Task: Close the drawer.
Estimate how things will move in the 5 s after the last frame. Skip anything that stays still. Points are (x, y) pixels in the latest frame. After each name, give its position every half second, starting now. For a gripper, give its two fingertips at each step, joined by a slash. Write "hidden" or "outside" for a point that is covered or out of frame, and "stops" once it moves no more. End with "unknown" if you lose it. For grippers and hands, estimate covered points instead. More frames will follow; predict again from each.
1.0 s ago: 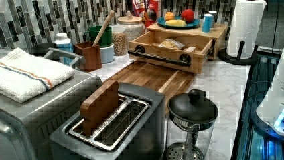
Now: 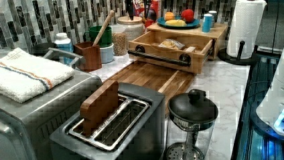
wooden drawer with black handle: (171, 51) (171, 51) (171, 51) (171, 51) (171, 51) (171, 51) (173, 49) (175, 48) (178, 45) (184, 41) (186, 39)
black robot gripper: (132, 20)/(146, 18) (127, 33)/(144, 29) (126, 50)/(134, 47) (138, 67)/(139, 63) (145, 78)/(146, 75) (151, 73)/(152, 70) (156, 65)/(157, 62) (160, 62)/(161, 60) (162, 58)/(163, 56) (169, 51)/(170, 49) (171, 50)/(172, 47)

